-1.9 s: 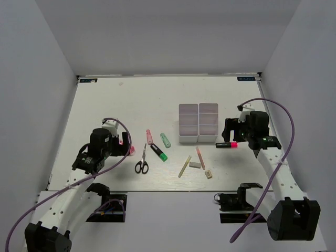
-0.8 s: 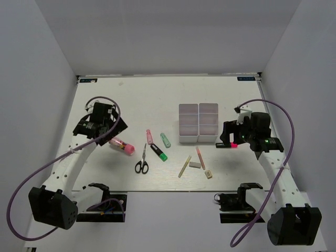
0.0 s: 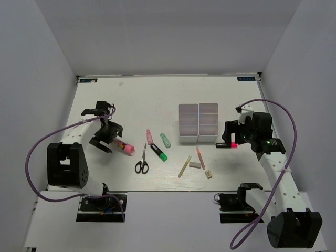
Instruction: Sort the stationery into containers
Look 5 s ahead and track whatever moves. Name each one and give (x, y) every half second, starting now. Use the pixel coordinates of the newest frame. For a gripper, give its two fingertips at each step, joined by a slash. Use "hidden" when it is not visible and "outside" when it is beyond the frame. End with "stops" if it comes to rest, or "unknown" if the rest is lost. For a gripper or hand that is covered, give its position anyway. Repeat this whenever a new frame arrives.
clear tube with pink cap: (122, 145) (122, 145) (122, 145) (133, 116) (167, 106) hidden hidden (186, 105) (187, 106) stops
robot's left gripper: (111, 151)/(120, 138) (112, 153)/(119, 140) (115, 150)/(119, 141) (122, 122)/(128, 114) (173, 94)/(183, 97) (186, 87)/(196, 92) (181, 93)/(191, 95) (183, 95)/(193, 96) (183, 95)/(193, 96) (184, 95)/(194, 97) (186, 95)/(196, 98)

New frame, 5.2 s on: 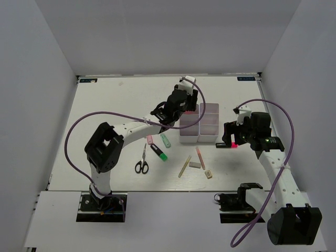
black-handled scissors: (142, 162) (142, 162) (142, 162) (142, 162) (142, 162) (142, 162) (142, 162) (142, 162) (142, 162) (143, 164) (152, 142)
robot's left gripper: (187, 96)/(197, 99) (185, 99)/(195, 102) (184, 99)/(194, 103) (184, 100)/(198, 105) (143, 114)/(157, 113) (137, 142)/(145, 140) (129, 164)/(136, 163) (130, 168)/(137, 168) (131, 171)/(137, 170) (135, 171)/(135, 171) (140, 153)/(140, 153)
robot's right gripper: (223, 138)/(237, 133) (223, 138)/(237, 133) (223, 138)/(237, 133) (223, 138)/(237, 133) (228, 136)/(229, 136) stops

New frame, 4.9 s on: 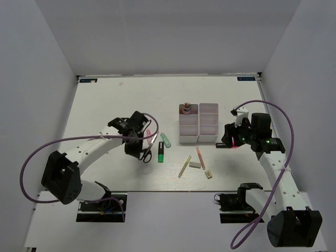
black-handled scissors: (149, 150) hidden hidden (204, 88) (203, 91) (201, 100) (201, 100) (200, 101) (201, 103) stops
robot's left gripper: (139, 156)/(139, 156) (160, 111)/(160, 111) (187, 97)/(187, 97) (197, 76)/(197, 76) (199, 81)/(199, 81) (198, 90)/(198, 90) (198, 89)/(198, 89) (197, 91)/(197, 91) (198, 93)/(198, 93) stops
robot's right gripper: (223, 139)/(231, 135) (228, 137)/(229, 136) (237, 134)/(238, 133) (258, 129)/(259, 129) stops

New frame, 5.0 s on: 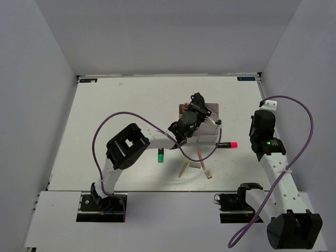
black-handled scissors: (202, 104) (202, 104) (202, 104) (202, 103) (196, 102) (195, 101) (196, 102) (197, 103) (197, 103) (199, 103) (210, 111)

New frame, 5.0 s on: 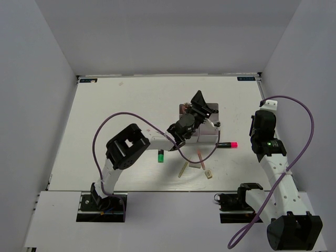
robot's left gripper: (201, 92)/(198, 98) (203, 92)/(200, 98) (185, 64)/(189, 71) (129, 79)/(141, 85) (134, 70)/(148, 77) (120, 56)/(135, 59) (124, 155)/(140, 157) (138, 143)/(149, 142) (140, 140)/(153, 138) (145, 137)/(156, 136) (144, 139)/(152, 138)
robot's right gripper: (261, 128)/(261, 128) (261, 127)/(261, 127) (248, 126)/(267, 128) (230, 132)/(246, 129) (223, 137)/(236, 132) (232, 131)/(232, 131) (227, 132)/(235, 129) stops

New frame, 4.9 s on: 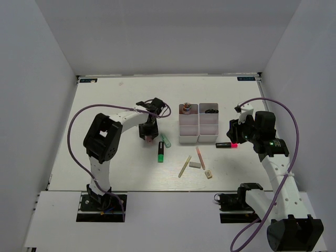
small translucent pink correction tape: (149, 137) (149, 137) (149, 137) (165, 128) (179, 120) (183, 121) (187, 122) (186, 121) (186, 122) hidden hidden
robot's left gripper: (144, 139)/(152, 138) (147, 139)/(151, 139) (144, 141)/(149, 141) (161, 129)/(166, 129) (182, 120)/(186, 122) (185, 120)/(188, 124) (185, 116)/(187, 120) (187, 115)/(189, 120) (186, 117)/(189, 121) (187, 118)/(188, 119) (152, 123)/(161, 123)

